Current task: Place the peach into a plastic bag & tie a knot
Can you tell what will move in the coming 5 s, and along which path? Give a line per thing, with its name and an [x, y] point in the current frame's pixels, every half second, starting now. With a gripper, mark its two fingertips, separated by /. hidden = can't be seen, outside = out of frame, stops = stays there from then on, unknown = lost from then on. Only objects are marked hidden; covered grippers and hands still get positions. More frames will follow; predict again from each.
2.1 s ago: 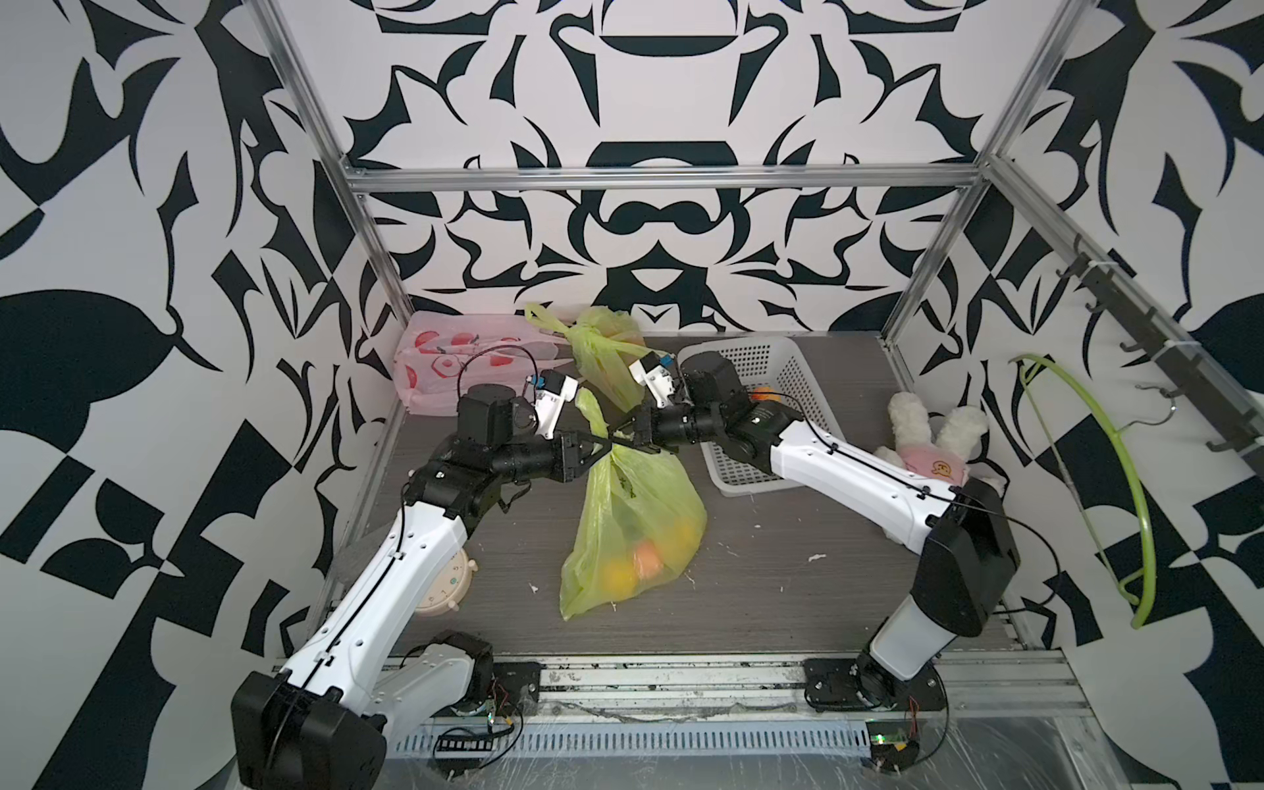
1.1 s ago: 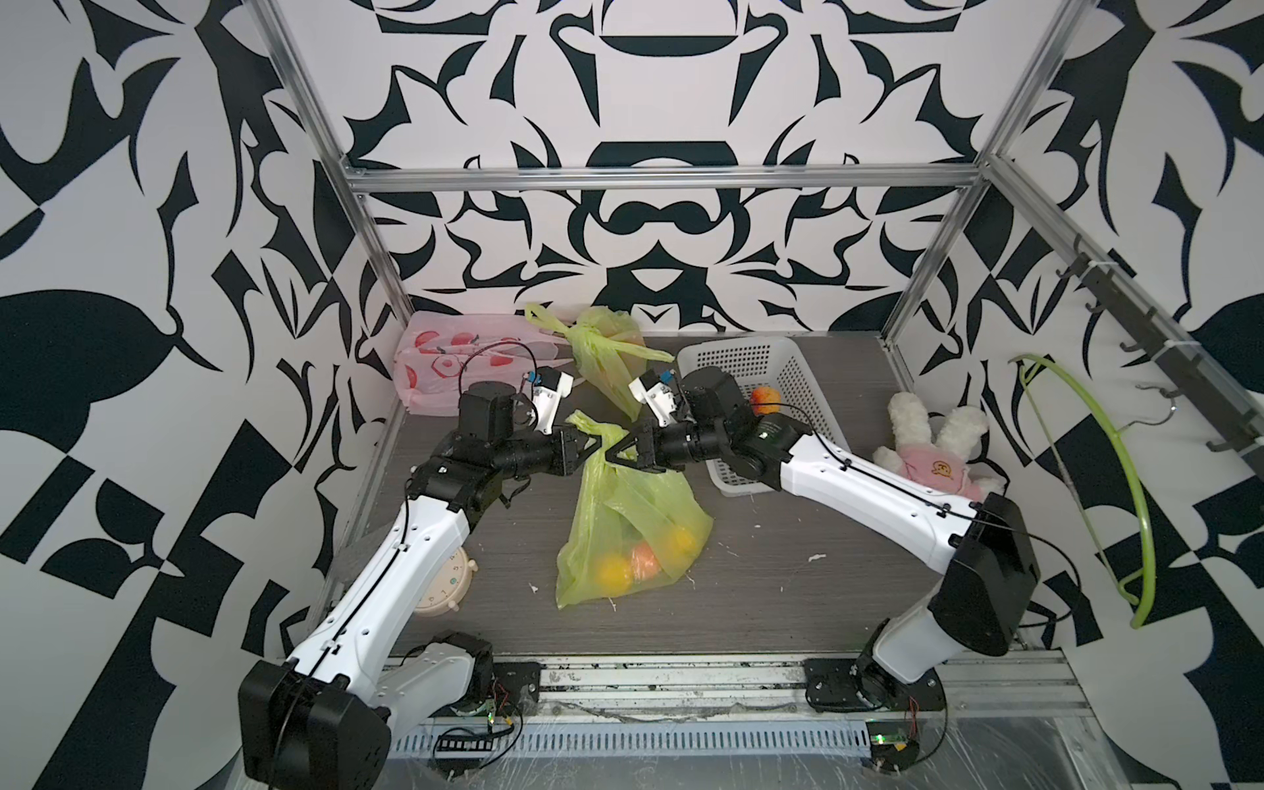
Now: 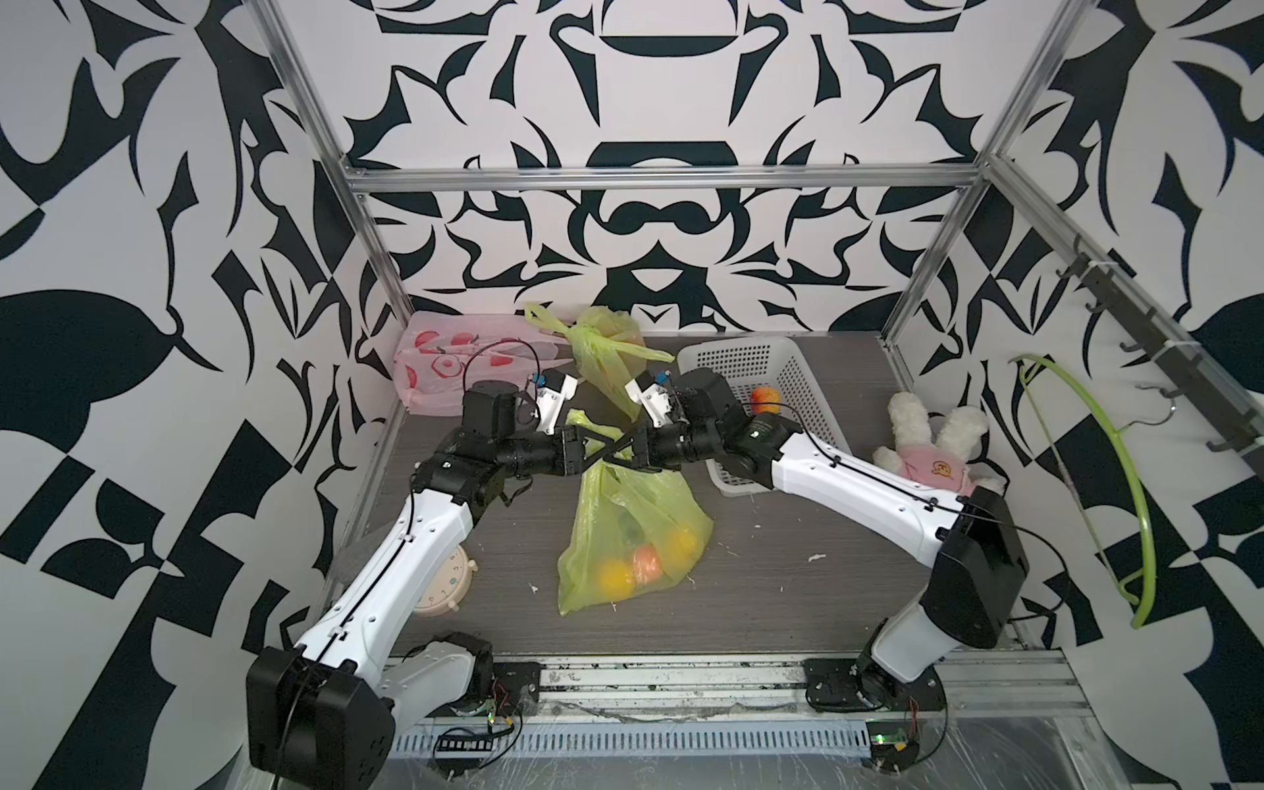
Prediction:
yellow-green plastic bag with fruit: [632, 527] [632, 529] [628, 512] [623, 493] [631, 504] [626, 497] [630, 498] [644, 489] [643, 498] [625, 490] [627, 488]
left gripper: [614, 440]/[614, 446] [616, 434]/[616, 440] [624, 431]/[624, 437] [632, 428]/[632, 433] [634, 428]/[634, 434] [633, 426]/[633, 432] [632, 437]/[632, 443] [631, 456]/[631, 462] [632, 455]/[632, 461] [621, 446]/[621, 452] [642, 459]/[642, 465]
right gripper: [600, 452]/[602, 460] [598, 456]/[600, 464] [612, 449]/[614, 457] [626, 441]/[628, 448] [623, 457]/[627, 465] [618, 464]/[622, 472] [623, 464]/[625, 470] [642, 453]/[646, 461] [643, 459]/[645, 465] [641, 459]/[643, 465] [650, 433]/[652, 440]

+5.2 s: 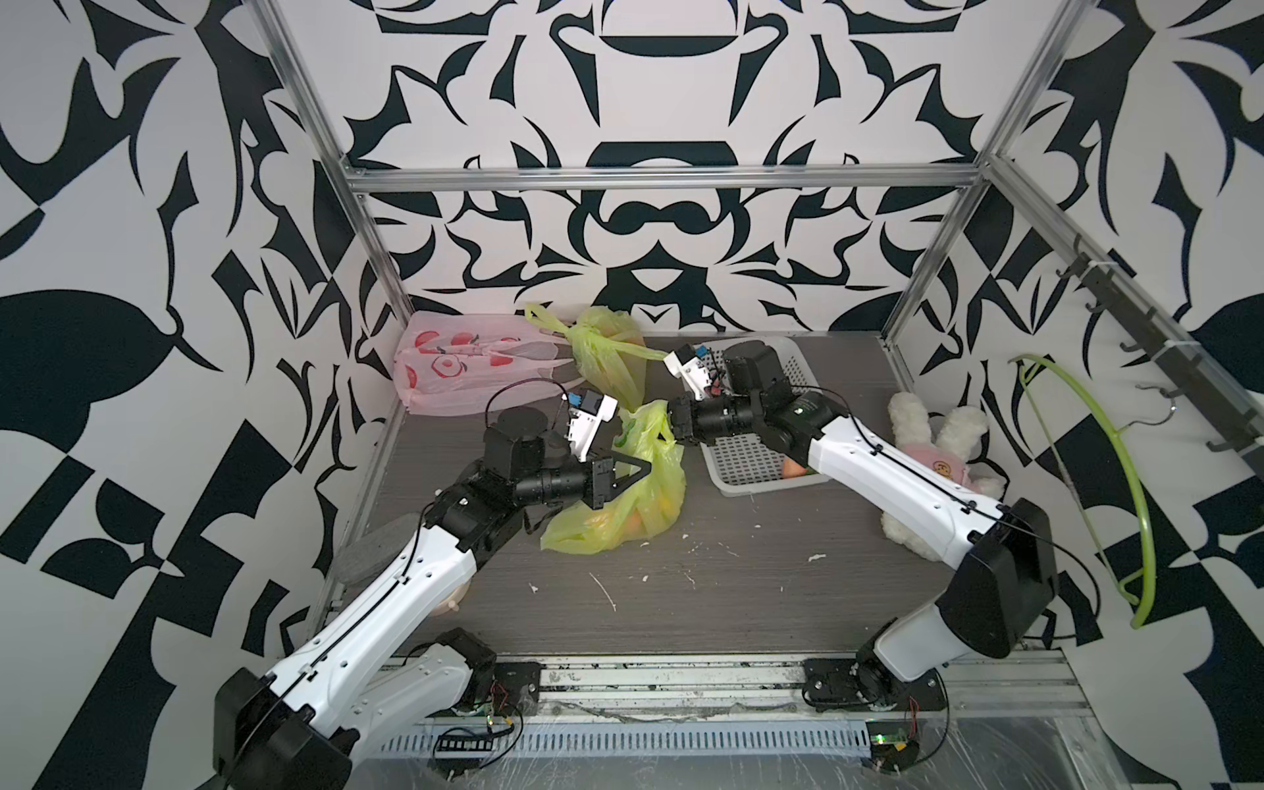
left gripper: [650, 464]/[650, 470] [654, 472]/[654, 477] [649, 474]/[650, 481] [633, 471]/[637, 480] [621, 462]/[627, 474] [625, 462]/[634, 473] [625, 456]/[635, 466] [621, 455]/[631, 464] [620, 459]/[630, 468] [619, 463]/[628, 471] [609, 457]/[621, 463]
right gripper: [654, 423]/[656, 431] [650, 414]/[651, 422] [649, 411]/[650, 419] [653, 417]/[655, 425] [654, 421]/[656, 429] [656, 422]/[658, 430] [660, 429]/[662, 437] [657, 426]/[659, 434] [650, 414]/[651, 422] [643, 403]/[643, 411] [629, 398]/[629, 406]

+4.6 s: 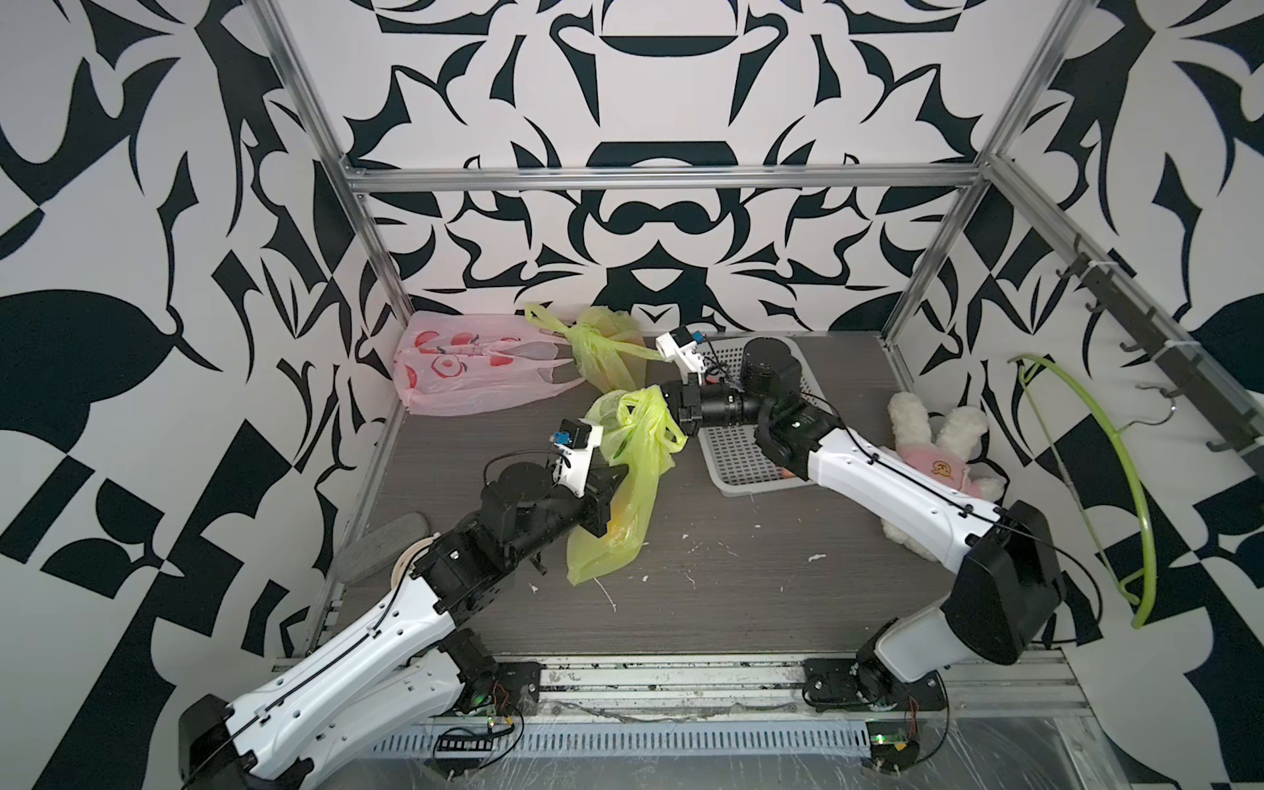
yellow-green plastic bag with fruit: [620, 480] [612, 464] [615, 450] [623, 446] [625, 461] [626, 467] [630, 469] [632, 472] [632, 477] [623, 481] [604, 482]
left gripper: [618, 464]/[628, 472] [607, 455]/[619, 461] [606, 446]/[619, 452] [615, 446]/[627, 452] [607, 432]/[616, 439] [612, 413]/[619, 421] [625, 396]/[630, 403] [637, 382]/[640, 390] [636, 388]/[638, 394] [631, 394]/[633, 400] [610, 395]/[612, 401]
right gripper: [642, 401]/[642, 409] [626, 398]/[626, 406] [627, 387]/[627, 395] [644, 373]/[644, 381] [648, 375]/[648, 383] [648, 379]/[648, 387] [648, 381]/[648, 389] [648, 386]/[648, 393] [644, 391]/[644, 398] [640, 400]/[642, 407] [652, 409]/[654, 417]

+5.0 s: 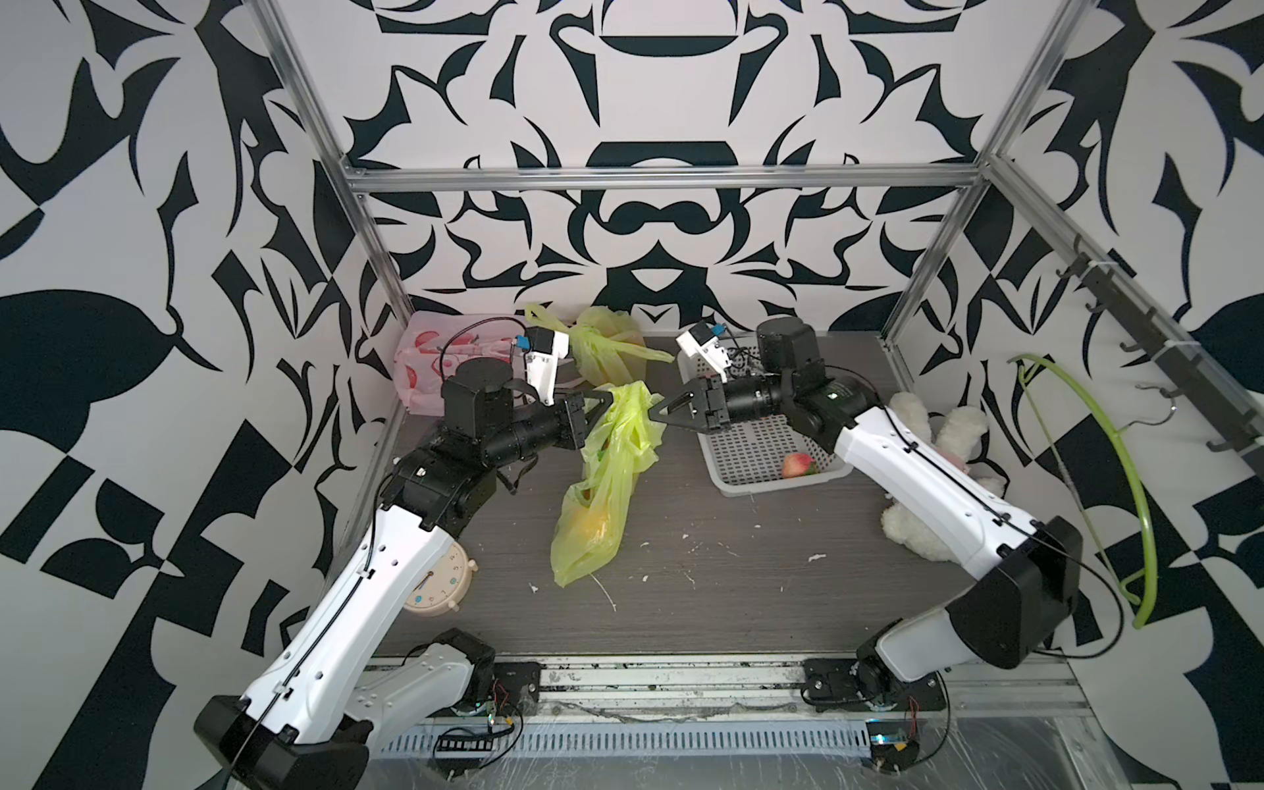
yellow-green plastic bag with fruit: [604, 482] [594, 486] [594, 484] [589, 493] [580, 478] [570, 465] [569, 449] [576, 462] [589, 479] [588, 486] [586, 491]
left gripper: [610, 395]/[612, 401] [598, 401]/[600, 407] [598, 401]/[600, 407] [587, 404]/[589, 409] [564, 390]/[566, 395] [556, 377]/[557, 383] [552, 382]/[554, 388] [558, 391]/[560, 397] [565, 400]/[567, 406] stops
right gripper: [652, 409]/[654, 417] [638, 433]/[642, 440] [622, 442]/[624, 450] [643, 427]/[645, 434] [657, 416]/[660, 425] [605, 471]/[615, 481] [612, 453]/[622, 462] [641, 437]/[651, 449] [645, 410]/[655, 423] [606, 403]/[616, 412] [587, 413]/[594, 421]

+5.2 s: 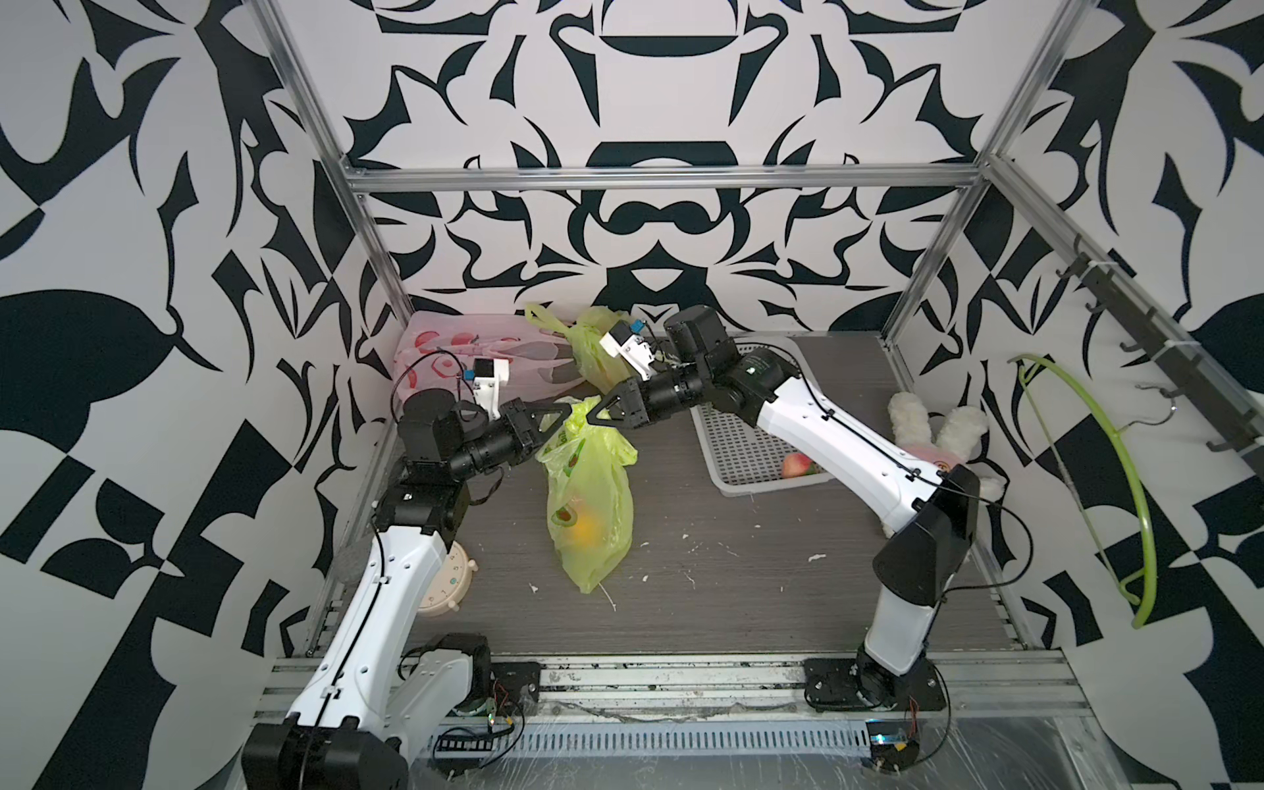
yellow-green plastic bag with fruit: [589, 494] [588, 498] [587, 490] [585, 492] [578, 492] [588, 482] [583, 483] [593, 474] [618, 452] [616, 411] [624, 403]
left gripper: [571, 405]/[571, 411] [565, 406]/[571, 414] [567, 410]/[572, 418] [575, 408]/[577, 417] [578, 414]/[580, 420] [580, 407]/[582, 413] [581, 405]/[583, 411] [563, 400]/[565, 406] [506, 395]/[508, 401] [508, 348]/[510, 354] [527, 320]/[531, 334]
right gripper: [585, 415]/[591, 423] [583, 421]/[587, 427] [584, 415]/[588, 421] [584, 418]/[588, 424] [590, 426]/[594, 433] [618, 435]/[623, 444] [607, 449]/[611, 457] [659, 421]/[660, 427] [695, 409]/[695, 415] [683, 381]/[683, 387] [697, 369]/[699, 375]

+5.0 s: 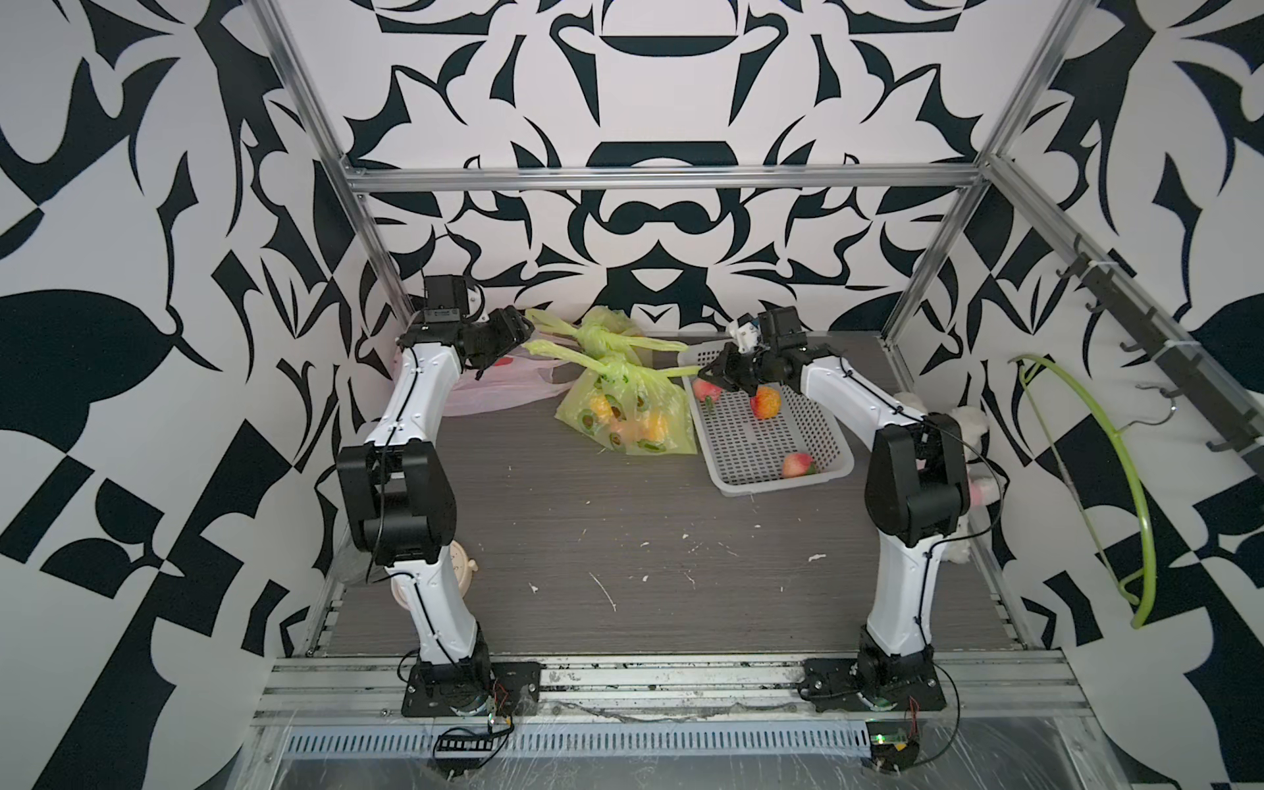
yellow-green plastic bag with fruit: [624, 403] [627, 411] [630, 420] [632, 427] [634, 427] [634, 427] [634, 427] [632, 427] [624, 425] [615, 413] [606, 393]
pink printed plastic bag: [476, 363] [475, 370] [475, 378] [472, 386] [464, 399] [458, 406] [460, 406] [461, 382] [468, 358] [494, 374] [528, 411]
left gripper: [527, 320]/[531, 334] [521, 357]/[529, 363] [515, 395]/[527, 393] [508, 420]/[524, 412] [499, 396]/[516, 387] [496, 388]/[513, 380] [493, 393]/[505, 387] [468, 354]/[475, 352] [444, 318]/[449, 321] [461, 326]/[465, 332] [499, 350]/[502, 356]
right gripper: [697, 369]/[699, 375] [683, 377]/[687, 386] [669, 385]/[675, 396] [659, 395]/[667, 409] [664, 415]/[671, 427] [666, 423]/[673, 434] [668, 424]/[676, 436] [660, 447]/[669, 458] [647, 467]/[658, 476] [648, 454]/[659, 463] [659, 427]/[668, 437]

